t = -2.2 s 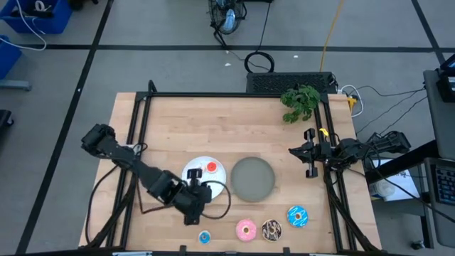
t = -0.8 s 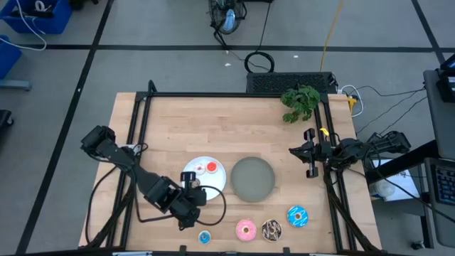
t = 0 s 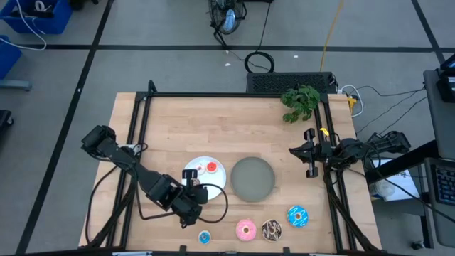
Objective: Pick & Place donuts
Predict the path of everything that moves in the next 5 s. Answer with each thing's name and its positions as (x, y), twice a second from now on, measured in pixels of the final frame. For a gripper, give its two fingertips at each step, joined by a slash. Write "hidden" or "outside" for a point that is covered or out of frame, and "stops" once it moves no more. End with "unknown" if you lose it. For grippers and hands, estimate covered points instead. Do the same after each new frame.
small blue donut: (205, 237) (205, 237) (205, 237) (205, 237) (205, 237) hidden hidden hidden hidden hidden (198, 213)
robot's left gripper: (203, 195)/(203, 196) (204, 192)/(204, 194) (210, 205)/(210, 206) (215, 222)/(215, 222) (214, 225)/(210, 236) (212, 230)/(208, 242) (210, 227)/(206, 239) (209, 230)/(205, 242) (205, 237)/(205, 238) (203, 226)/(203, 227) (202, 210)/(202, 211)

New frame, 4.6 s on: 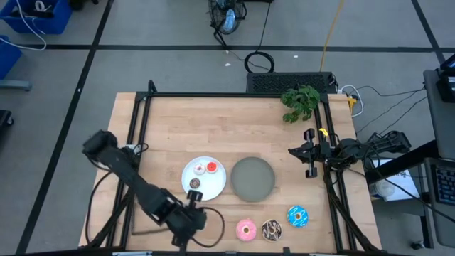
small blue donut: hidden (198, 213) hidden hidden hidden hidden hidden hidden hidden hidden (213, 187)
robot's left gripper: (203, 222)/(203, 223) (202, 209)/(201, 211) (204, 201)/(204, 202) (212, 181)/(212, 182) (209, 181)/(209, 183) (213, 178)/(213, 180) (212, 180)/(211, 182) (213, 181)/(213, 184) (213, 176)/(213, 186) (218, 176)/(217, 187) (188, 145)/(189, 146)

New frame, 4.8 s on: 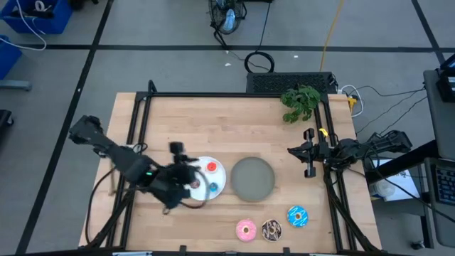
large blue donut: (297, 216) (297, 216) (297, 216) (297, 216) (297, 216) (297, 216) (297, 216) (297, 216) (297, 216) (297, 216) (285, 200)
robot's left gripper: (202, 160)/(203, 167) (194, 151)/(194, 151) (182, 146)/(182, 146) (181, 149)/(181, 150) (180, 148)/(180, 148) (180, 148)/(181, 150) (179, 146)/(179, 148) (180, 141)/(181, 143) stops
robot's right gripper: (288, 150)/(288, 150) (288, 150)/(288, 150) (288, 150)/(288, 150) (288, 148)/(288, 148) (279, 156)/(279, 156) (277, 196)/(277, 196) (295, 210)/(295, 210) (293, 210)/(294, 205) (296, 217)/(297, 208) (296, 218)/(297, 210) (295, 213)/(295, 212)

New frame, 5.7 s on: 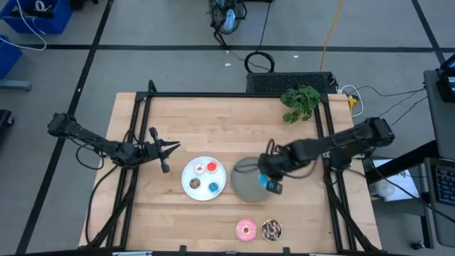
large blue donut: (269, 178) (261, 170) (257, 173) stops
robot's right gripper: (268, 174)/(268, 173) (257, 167)/(257, 166) (256, 169)/(256, 168) (255, 173)/(256, 164) (254, 171)/(255, 161) (262, 185)/(262, 185) (260, 210)/(260, 210) (259, 207)/(259, 207) (269, 223)/(269, 223) (270, 234)/(270, 234) (269, 236)/(270, 225)

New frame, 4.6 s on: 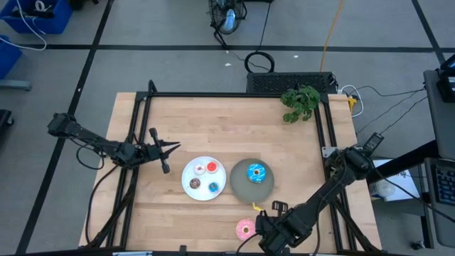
large chocolate striped donut: hidden hidden hidden hidden hidden hidden hidden hidden (248, 181) (243, 183) (239, 185)
robot's right gripper: (270, 232)/(271, 231) (268, 236)/(269, 223) (272, 231)/(273, 216) (272, 232)/(273, 218) (274, 231)/(274, 224) (275, 227)/(276, 226) (285, 205)/(285, 205) (279, 196)/(279, 196) (252, 181)/(253, 181) (239, 177)/(240, 176) (235, 185)/(235, 184)

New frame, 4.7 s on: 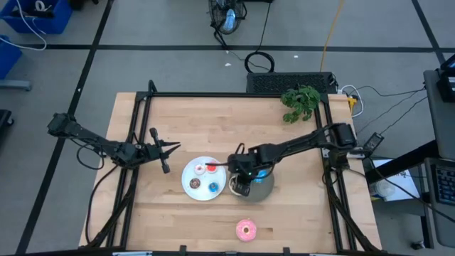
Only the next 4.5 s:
robot's right gripper: (237, 183)/(237, 182) (237, 183)/(237, 183) (237, 184)/(238, 181) (239, 185)/(241, 178) (241, 177)/(243, 170) (246, 195)/(246, 195) (244, 220)/(244, 220) (240, 220)/(240, 220) (240, 228)/(238, 221) (241, 233)/(238, 218)

